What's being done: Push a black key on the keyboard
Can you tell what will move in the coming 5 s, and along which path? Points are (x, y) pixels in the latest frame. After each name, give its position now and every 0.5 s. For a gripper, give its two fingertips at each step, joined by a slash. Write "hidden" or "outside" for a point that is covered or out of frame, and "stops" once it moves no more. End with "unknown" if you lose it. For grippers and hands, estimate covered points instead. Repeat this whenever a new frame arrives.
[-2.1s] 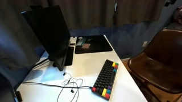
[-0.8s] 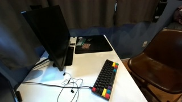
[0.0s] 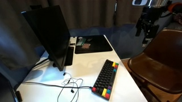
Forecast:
gripper: (137, 36)/(144, 43) (137, 36)/(143, 43) (126, 45)/(133, 53) (109, 56)/(115, 65) (102, 63)/(106, 70) (101, 67)/(103, 70) (102, 69)/(102, 69) (103, 71)/(103, 71) (104, 73)/(104, 73) stops

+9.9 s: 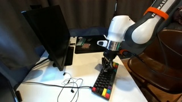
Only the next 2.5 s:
gripper: (104, 74)/(104, 74) (104, 73)/(104, 74) (103, 72)/(103, 72) (102, 69)/(103, 71) (102, 61)/(106, 68) (102, 50)/(106, 58)

